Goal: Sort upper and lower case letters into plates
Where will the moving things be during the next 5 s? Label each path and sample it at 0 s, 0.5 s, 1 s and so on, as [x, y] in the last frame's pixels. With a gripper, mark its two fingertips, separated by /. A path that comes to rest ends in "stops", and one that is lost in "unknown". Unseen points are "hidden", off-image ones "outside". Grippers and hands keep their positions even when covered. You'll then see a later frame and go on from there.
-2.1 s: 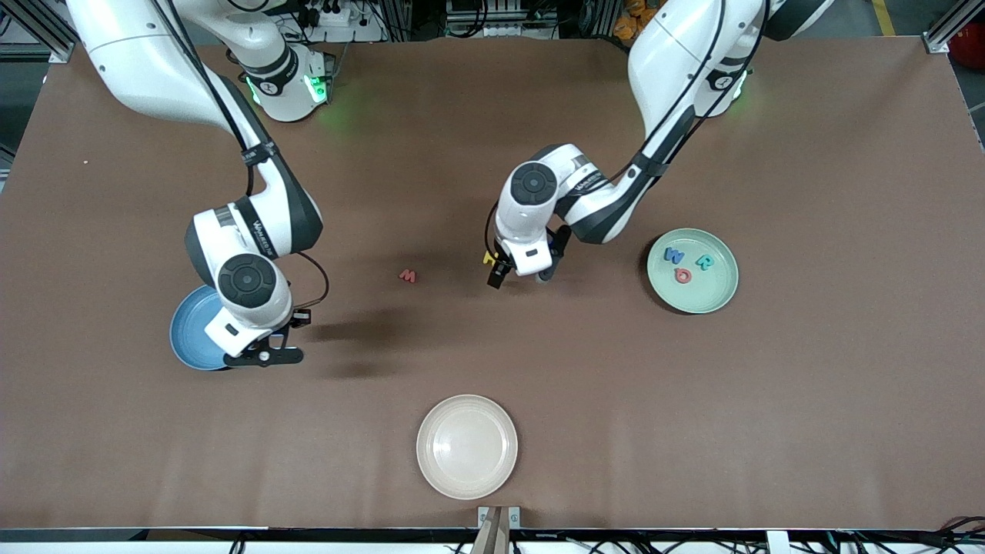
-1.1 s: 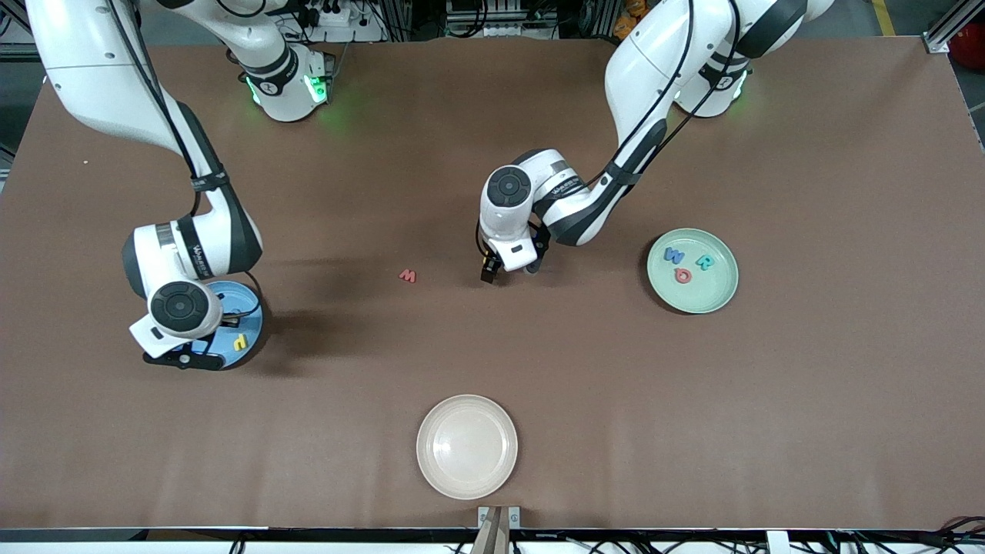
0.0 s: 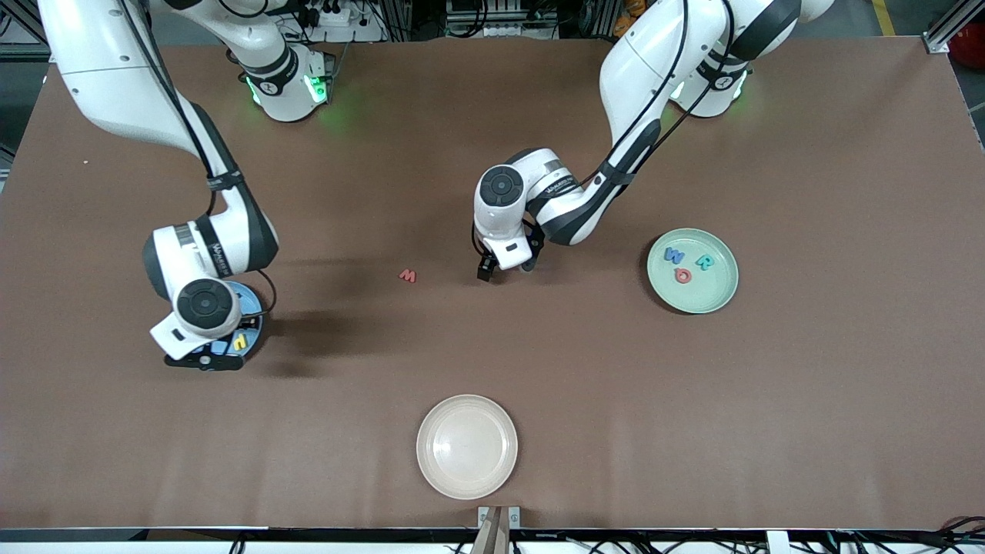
robot's left gripper: [487, 274]/[499, 240] [488, 273]/[500, 242] [488, 271]/[498, 247] [489, 268]/[496, 251] [490, 267]/[495, 252] [491, 270]/[497, 256] [493, 271]/[498, 258] [513, 274]/[519, 261] [547, 277]/[556, 264] [618, 272]/[631, 263] [673, 267]/[689, 262]
robot's right gripper: [194, 319]/[241, 324] [213, 322]/[260, 325] [221, 320]/[267, 325] [223, 320]/[269, 325] [227, 322]/[273, 327] [238, 325]/[283, 329] [265, 323]/[310, 324] [271, 324]/[315, 324] [313, 316]/[356, 311] [351, 300]/[394, 294] [371, 285]/[411, 290]

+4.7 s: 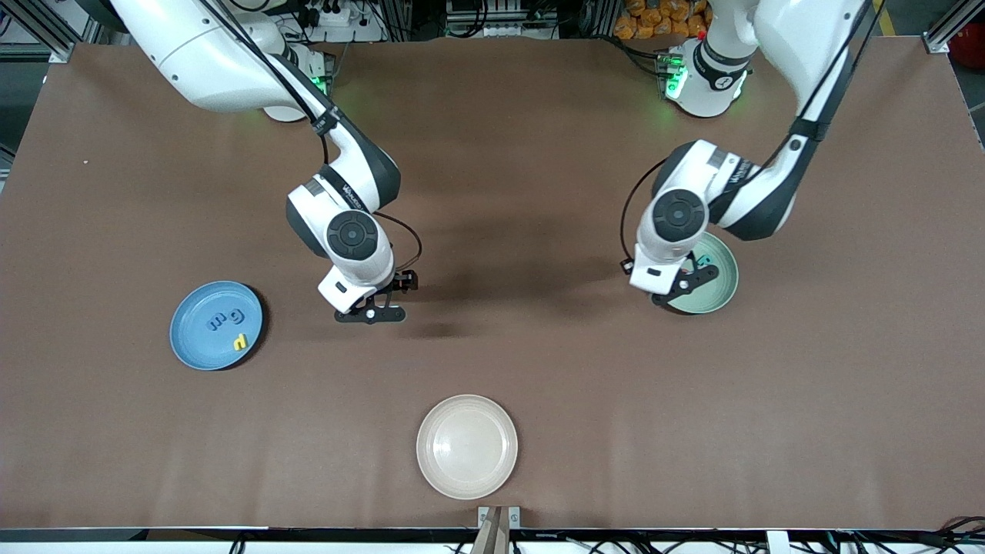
robot's left gripper: [643, 266]/[657, 259] [695, 272]/[711, 269] [690, 274]/[719, 270] [684, 275]/[727, 270] [698, 275]/[746, 269] [777, 229]/[840, 226] [830, 210]/[901, 209] [840, 207]/[913, 205] [840, 207]/[913, 205] [841, 208]/[913, 206] [834, 206]/[901, 205]
robot's right gripper: [360, 290]/[402, 289] [378, 280]/[416, 289] [385, 268]/[418, 285] [396, 258]/[430, 274] [393, 263]/[427, 277] [394, 264]/[428, 279] [391, 267]/[425, 281] [390, 268]/[424, 282] [401, 276]/[417, 283] [401, 277]/[415, 283] [370, 298]/[384, 304]

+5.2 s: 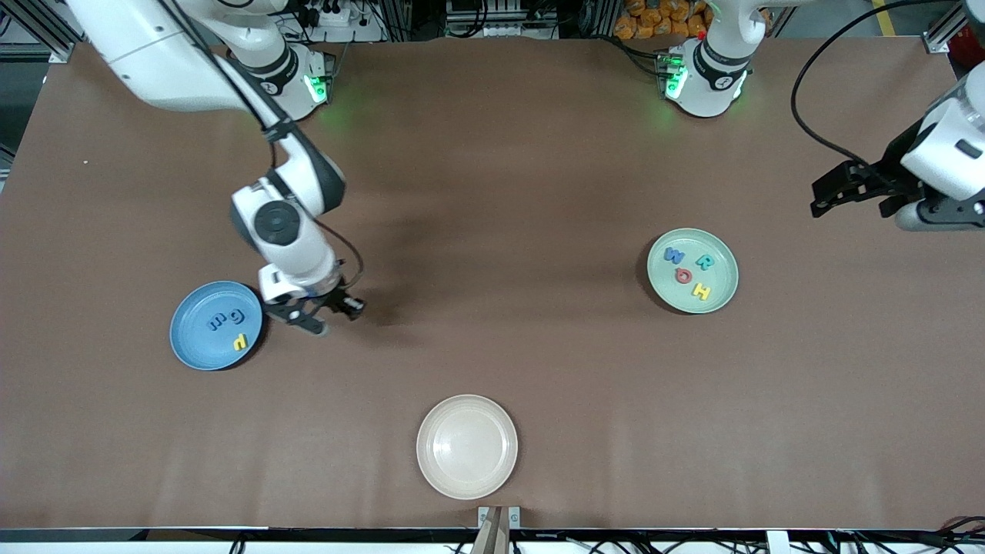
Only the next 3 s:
robot's right gripper: [340, 309]/[354, 316] [243, 328]/[259, 335] [190, 327]/[207, 332] [168, 321]/[206, 330] [177, 304]/[223, 312] [185, 285]/[232, 291] [144, 270]/[196, 269]

